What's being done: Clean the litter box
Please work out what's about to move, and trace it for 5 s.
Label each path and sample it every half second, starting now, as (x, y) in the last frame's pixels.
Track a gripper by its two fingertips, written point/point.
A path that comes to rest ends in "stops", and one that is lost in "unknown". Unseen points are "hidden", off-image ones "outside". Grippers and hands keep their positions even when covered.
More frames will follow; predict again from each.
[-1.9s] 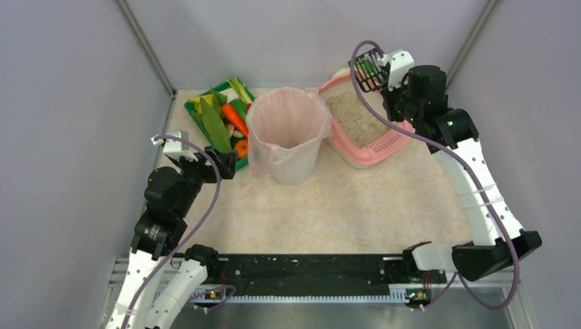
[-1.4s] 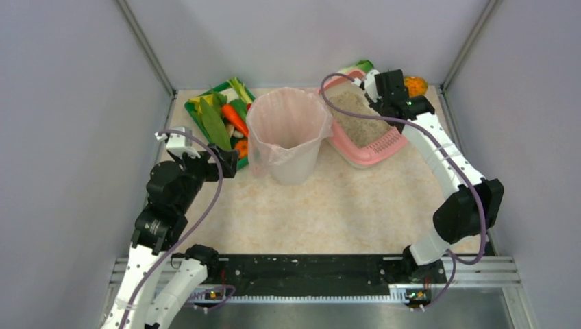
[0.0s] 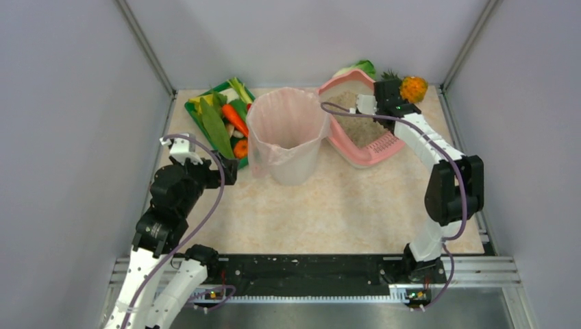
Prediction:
black slotted litter scoop: hidden hidden (366, 125) (358, 126) (351, 122) (344, 118) (340, 113) (343, 113) (351, 115) stops
white bin with pink liner: (289, 134) (287, 136) (278, 140) (268, 144) stops
robot's right gripper: (405, 112)/(406, 107) (402, 118)/(402, 113) (391, 119)/(391, 114) (375, 126)/(376, 121) (362, 132)/(364, 127) (351, 135)/(354, 132) (342, 130)/(346, 128) (351, 132)/(355, 130) (364, 132)/(368, 130) stops

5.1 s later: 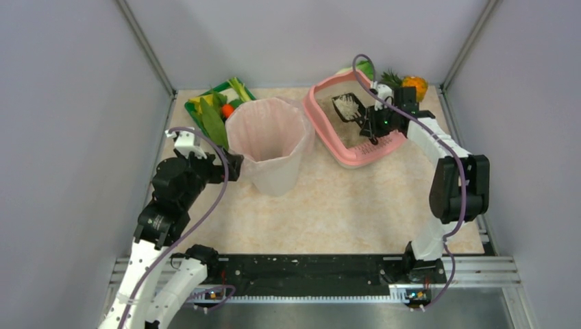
black slotted litter scoop: (352, 112) (357, 111) (359, 112) (359, 115) (362, 114) (362, 113) (361, 111) (360, 109) (362, 106) (365, 102) (362, 85)
robot's right gripper: (362, 133)/(365, 132) (363, 136)/(367, 136) (369, 137)/(373, 136) (370, 136)/(375, 134) (375, 133)/(380, 130) (375, 132)/(380, 129) (374, 131)/(379, 128) (371, 130)/(376, 128) (375, 128)/(380, 125) (376, 127)/(381, 125) (376, 111)/(381, 108)

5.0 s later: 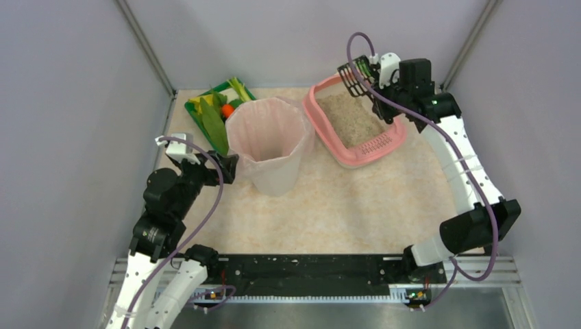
black slotted litter scoop: (362, 84) (316, 89) (291, 96) (280, 105) (273, 111) (271, 112) (269, 114) (282, 102) (322, 105) (325, 162) (315, 190)
robot's left gripper: (209, 154)/(236, 155) (201, 158)/(229, 155) (197, 163)/(224, 157) (188, 168)/(215, 159) (187, 170)/(214, 161) (188, 170)/(215, 161) (189, 169)/(216, 160) (198, 164)/(225, 158) (217, 159)/(242, 162) (245, 167)/(261, 173) (268, 183)/(278, 185)
robot's right gripper: (374, 109)/(380, 106) (339, 101)/(344, 97) (308, 126)/(311, 120) (308, 123)/(307, 118) (299, 110)/(297, 106) (300, 114)/(298, 110) (300, 113)/(298, 108) (313, 116)/(314, 109) (349, 128)/(354, 122) (357, 180)/(360, 174) (347, 201)/(348, 194)

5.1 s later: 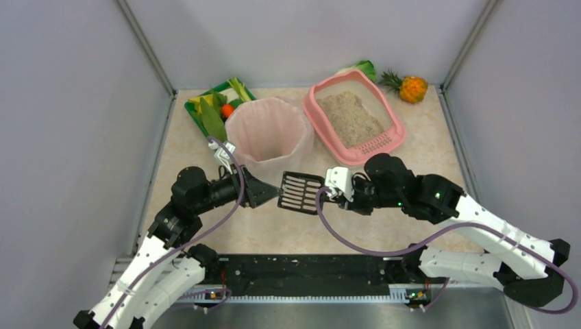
black slotted litter scoop: (311, 195) (305, 192) (300, 193) (300, 196) (302, 198) (304, 197) (311, 193) (342, 173) (362, 131) (366, 123) (371, 125)
robot's left gripper: (272, 187)/(281, 189) (273, 193)/(279, 194) (274, 196)/(274, 196) (275, 201)/(275, 201) (276, 203)/(276, 203) (277, 203)/(277, 203) (265, 201)/(273, 199) (240, 181)/(256, 179) (213, 161)/(239, 160) (193, 162)/(223, 159) (191, 154)/(222, 149)
robot's right gripper: (340, 204)/(341, 197) (332, 202)/(333, 196) (327, 203)/(328, 196) (326, 203)/(330, 187) (327, 208)/(332, 188) (329, 206)/(333, 191) (337, 200)/(339, 193) (375, 191)/(378, 185) (377, 146)/(382, 142) (382, 113)/(386, 110) (387, 131)/(391, 128)

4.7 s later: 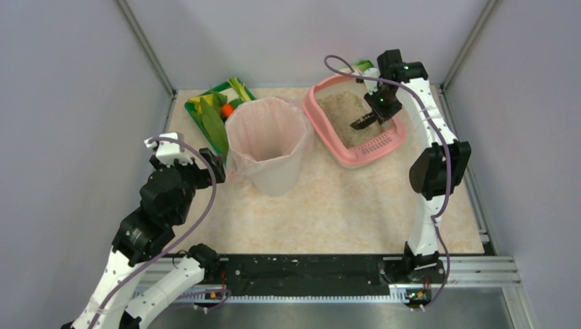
black slotted litter scoop: (369, 119) (372, 129) (366, 129) (353, 128) (344, 123) (338, 121) (339, 119) (348, 115) (353, 111) stops
robot's left gripper: (190, 160)/(220, 156) (194, 152)/(225, 148) (196, 151)/(227, 147) (196, 149)/(227, 144) stops
robot's right gripper: (382, 123)/(386, 120) (388, 132)/(391, 129) (379, 131)/(382, 128) (369, 138)/(372, 135) (358, 134)/(362, 131) (344, 134)/(347, 131) (350, 138)/(354, 135) (362, 136)/(366, 133) stops

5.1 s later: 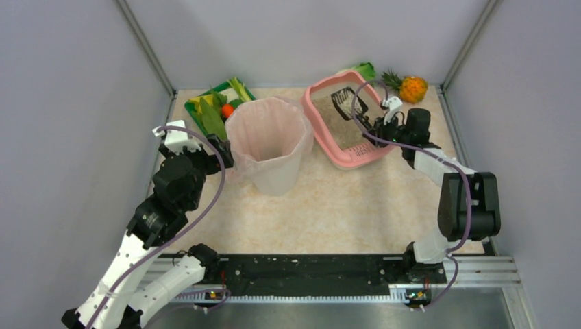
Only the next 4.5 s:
black slotted litter scoop: (354, 108) (359, 108) (357, 112) (358, 108) (356, 111) (358, 109) (354, 114) (350, 109) (348, 105) (344, 101)
robot's left gripper: (198, 147)/(227, 141) (198, 146)/(228, 140) (199, 146)/(228, 141) (197, 148)/(227, 142) (197, 148)/(227, 143) (196, 149)/(226, 144) (194, 150)/(224, 144) (191, 150)/(222, 144) (188, 149)/(219, 143) (186, 150)/(217, 143)
robot's right gripper: (364, 133)/(368, 131) (371, 133)/(376, 130) (374, 133)/(378, 129) (373, 133)/(377, 129) (366, 133)/(371, 132) (365, 132)/(370, 132) (357, 132)/(361, 133) (354, 126)/(359, 127) (354, 126)/(358, 126) (353, 122)/(357, 120)

